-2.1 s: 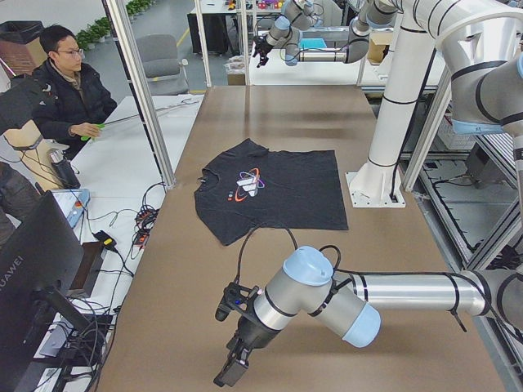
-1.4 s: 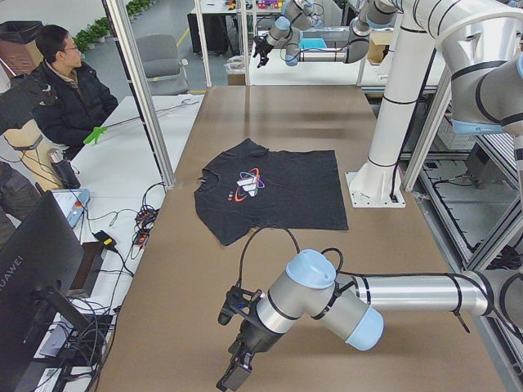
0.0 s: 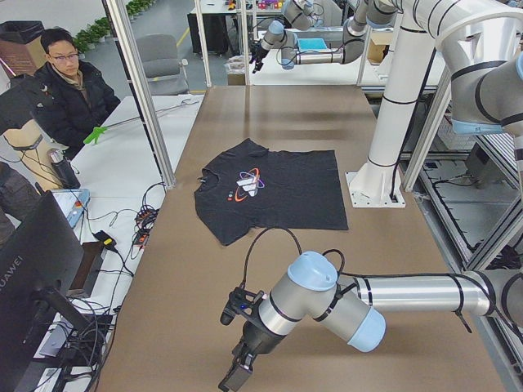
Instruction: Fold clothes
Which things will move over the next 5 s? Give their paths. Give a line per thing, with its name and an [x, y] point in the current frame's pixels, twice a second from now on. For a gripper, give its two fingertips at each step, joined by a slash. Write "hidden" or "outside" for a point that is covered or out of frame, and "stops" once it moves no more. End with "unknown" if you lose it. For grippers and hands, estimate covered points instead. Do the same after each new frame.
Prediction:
right gripper: [253, 73]/[257, 73] [251, 94]/[254, 94] [249, 114]/[251, 114] [247, 132]/[250, 133] [249, 135]/[251, 136] stops

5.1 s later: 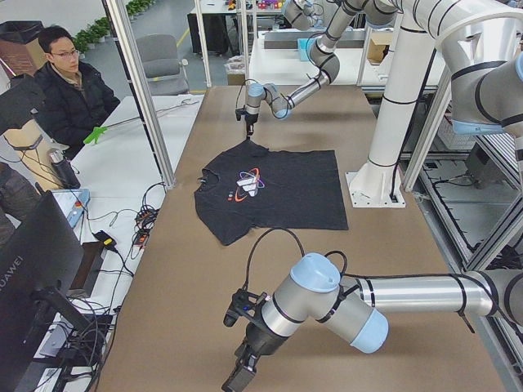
right gripper: [248, 138]/[250, 139] [246, 137]/[248, 137] [246, 143]/[249, 144] [247, 150]/[249, 150] [244, 155]/[246, 155] [242, 158]/[245, 158] [242, 160]/[245, 161] [242, 162]/[245, 163] [246, 160]/[249, 161] [254, 156]/[256, 157] [259, 158]/[262, 158]

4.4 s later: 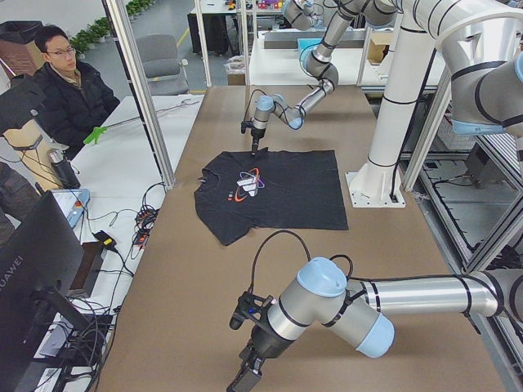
left gripper: [228, 390]/[239, 390] [228, 390]/[239, 390] [228, 390]/[239, 390] [228, 390]/[239, 390] [228, 390]/[239, 390] [223, 356]/[233, 356] [217, 307]/[225, 308] [211, 259]/[217, 261] [214, 249]/[220, 251] [220, 247]/[224, 248] [223, 237]/[228, 238]
right gripper: [253, 156]/[255, 157] [258, 157]/[261, 158] [264, 158]/[266, 159] [270, 155]/[272, 156] [275, 152]/[279, 153] [278, 150]/[281, 151] [279, 149]/[282, 149] stops

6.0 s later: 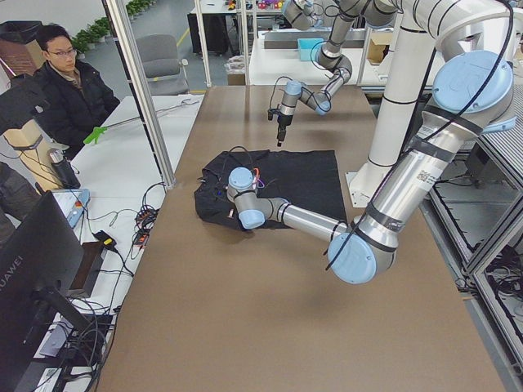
left gripper: [230, 216]/[234, 218] [232, 209]/[236, 211] [235, 202]/[239, 203] [236, 199]/[241, 201] [243, 210]/[248, 212] [252, 220]/[257, 222] [258, 221]/[263, 223] [260, 221]/[265, 223] [269, 224]/[274, 224] [283, 224]/[289, 225] [292, 223]/[299, 224]
right gripper: [278, 146]/[280, 146] [277, 147]/[280, 147] [276, 148]/[280, 148] [276, 148]/[279, 148] [276, 149]/[278, 149] [275, 149]/[278, 149] [275, 149]/[278, 149] [276, 149]/[279, 150] [276, 149]/[279, 150] [285, 147]/[288, 148] [296, 147]/[299, 147]

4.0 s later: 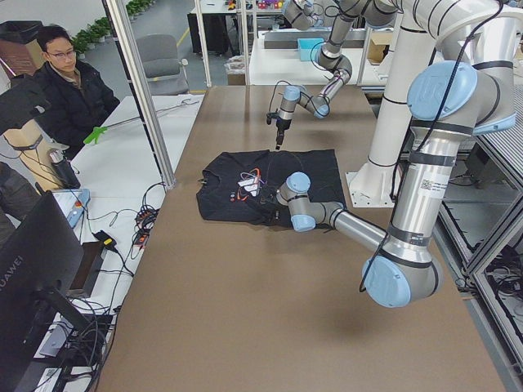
left gripper: [270, 224]/[275, 225] [285, 224]/[291, 225] [292, 223]/[299, 224] [294, 221]/[301, 221] [296, 218]/[304, 219] [298, 217]/[305, 217] [298, 217]/[306, 217] [301, 217]/[308, 217] [317, 220]/[323, 221] [333, 224]/[339, 225] [350, 227]/[355, 229]
right gripper: [276, 149]/[279, 150] [286, 147]/[289, 147] [297, 147]/[300, 147] [310, 148]/[313, 148] [322, 149]/[325, 150] [329, 149]/[333, 150] [332, 149]/[334, 150] [333, 149]/[336, 150] stops

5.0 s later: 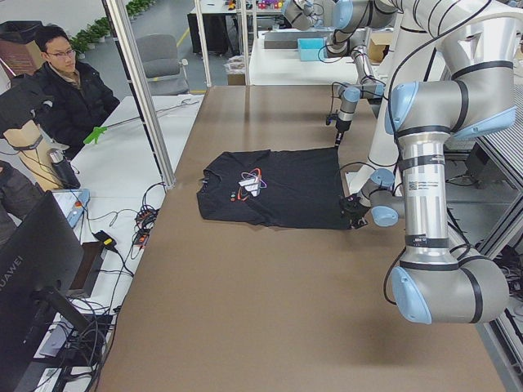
black printed T-shirt: [275, 188] [275, 188] [275, 188] [275, 187] [276, 187] [274, 186] [270, 186] [258, 186] [251, 186] [247, 186] [244, 187]
left gripper: [350, 227]/[355, 229] [349, 229]/[354, 230] [349, 230]/[353, 231] [351, 224]/[355, 225] [352, 218]/[356, 220] [344, 205]/[348, 207] [328, 196]/[332, 198] [291, 197]/[296, 198] [264, 197]/[269, 198] [247, 199]/[252, 200] [233, 206]/[238, 207]
right gripper: [335, 147]/[337, 148] [335, 147]/[337, 148] [335, 147]/[338, 148] [335, 145]/[338, 146] [336, 144]/[338, 145] [330, 136]/[333, 137] [318, 129]/[320, 130] [289, 124]/[291, 125] [267, 122]/[270, 122] [252, 125]/[255, 125] [240, 133]/[243, 134]

